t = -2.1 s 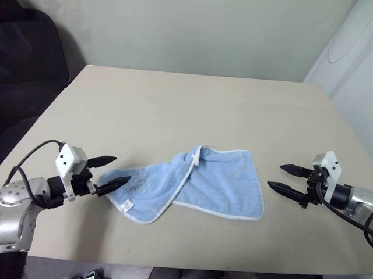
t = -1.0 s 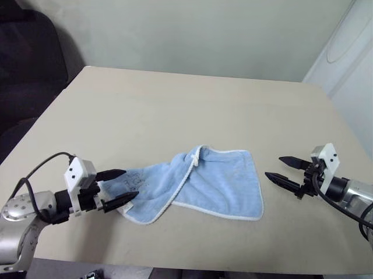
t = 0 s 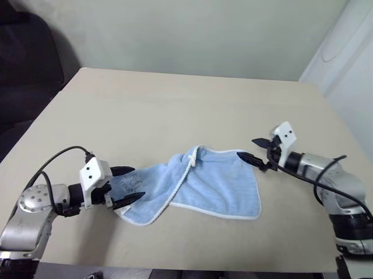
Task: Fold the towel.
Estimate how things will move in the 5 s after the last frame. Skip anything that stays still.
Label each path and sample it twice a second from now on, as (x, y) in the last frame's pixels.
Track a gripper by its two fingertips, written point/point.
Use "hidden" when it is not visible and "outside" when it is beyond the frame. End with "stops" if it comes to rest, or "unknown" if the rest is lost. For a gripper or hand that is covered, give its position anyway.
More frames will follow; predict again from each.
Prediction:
light blue towel: (189, 186) (189, 186) (189, 186) (189, 186) (189, 186) (189, 186) (189, 186) (192, 177) (208, 134) (224, 91) (212, 167)
left gripper: (135, 169)/(146, 193) (135, 170)/(146, 194) (135, 170)/(145, 194) (135, 168)/(145, 192) (141, 171)/(146, 198) (151, 199)/(144, 229) (149, 214)/(143, 231) (144, 203)/(143, 207) (138, 136)/(137, 139) (131, 69)/(131, 71) (129, 156)/(129, 159)
right gripper: (251, 140)/(237, 153) (247, 147)/(233, 159) (250, 144)/(236, 149) (249, 151)/(241, 156) (245, 154)/(243, 156) (242, 154)/(240, 156) (240, 155)/(239, 157) (247, 149)/(245, 151) (281, 115)/(280, 117) (316, 80)/(315, 83) (296, 168)/(295, 170)

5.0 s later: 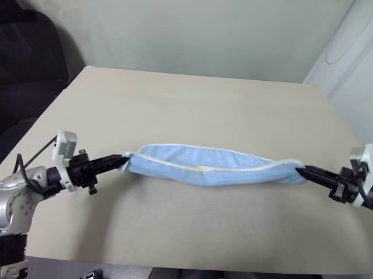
light blue towel: (212, 167) (207, 178) (208, 164) (208, 151) (210, 132) (206, 150) (205, 167) stops
left gripper: (129, 156)/(129, 159) (123, 165)/(123, 167) (130, 138)/(130, 141) (134, 117)/(134, 119) (125, 100)/(125, 102) (115, 136)/(115, 138) (117, 153)/(119, 156) (123, 146)/(130, 151) (130, 138)/(141, 145) (115, 140)/(119, 145) (116, 147)/(118, 152)
right gripper: (296, 168)/(295, 170) (289, 192)/(288, 194) (286, 167)/(285, 169) (285, 148)/(284, 150) (296, 130)/(295, 132) (298, 156)/(297, 159) (291, 171)/(289, 174) (288, 166)/(282, 171) (284, 161)/(275, 169) (290, 166)/(285, 172) (286, 175)/(288, 181)

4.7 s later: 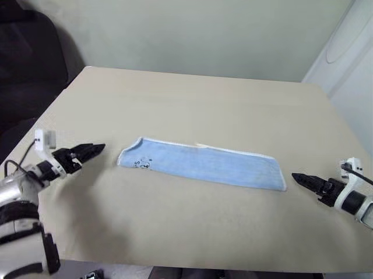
light blue towel: (205, 164) (205, 164) (205, 164) (207, 164) (209, 164) (218, 165) (210, 166) (205, 166) stops
left gripper: (105, 144)/(104, 147) (123, 149)/(127, 156) (140, 153)/(150, 164) (144, 155)/(154, 166) (146, 155)/(156, 166) (149, 155)/(158, 166) (151, 156)/(161, 166) (152, 155)/(161, 165) (152, 154)/(161, 164) (152, 152)/(161, 162) (148, 154)/(152, 162)
right gripper: (291, 173)/(293, 177) (282, 177)/(284, 184) (272, 181)/(276, 190) (272, 176)/(276, 184) (277, 173)/(279, 177) (278, 163)/(279, 166) (249, 163)/(249, 166) (234, 165)/(234, 167) (236, 159)/(237, 161) (239, 153)/(240, 156) (238, 150)/(239, 152)

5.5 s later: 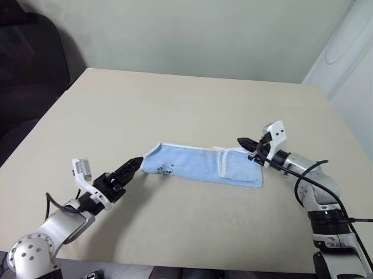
light blue towel: (205, 166) (205, 166) (205, 166) (205, 166) (212, 161) (226, 158) (235, 161) (239, 164) stops
left gripper: (143, 157)/(141, 163) (150, 153)/(145, 167) (155, 150)/(148, 169) (157, 153)/(153, 163) (173, 139)/(172, 142) (217, 133)/(216, 135) (252, 147)/(250, 149) (266, 156)/(264, 158) (267, 156)/(265, 158) (258, 142)/(255, 145) (247, 142)/(244, 144)
right gripper: (237, 138)/(238, 141) (236, 137)/(237, 140) (237, 136)/(238, 138) (238, 135)/(240, 137) (250, 129)/(251, 132) (262, 127)/(263, 129) (269, 130)/(270, 133) (272, 131)/(272, 133) (273, 130)/(273, 132) (275, 128)/(275, 131) (266, 141)/(266, 144)

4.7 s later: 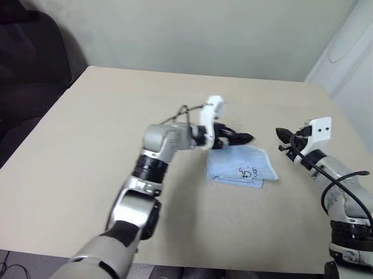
light blue towel: (241, 166) (241, 166) (241, 166) (241, 166) (239, 165) (236, 164) (231, 164) (246, 157) (296, 141) (325, 155) (322, 160)
left gripper: (254, 137)/(251, 140) (241, 144)/(240, 146) (233, 157)/(232, 159) (214, 142)/(213, 144) (189, 141)/(188, 143) (170, 144)/(169, 146) (169, 146)/(168, 148) (172, 148)/(171, 150) (180, 149)/(179, 151) (190, 146)/(189, 148) (190, 147)/(189, 149)
right gripper: (276, 128)/(276, 130) (260, 150)/(260, 152) (253, 163)/(254, 165) (271, 154)/(265, 156) (261, 158)/(264, 164) (251, 164)/(254, 171) (235, 166)/(240, 173) (253, 157)/(255, 161) (301, 142)/(302, 145) (328, 158)/(328, 160) (326, 166)/(328, 171)

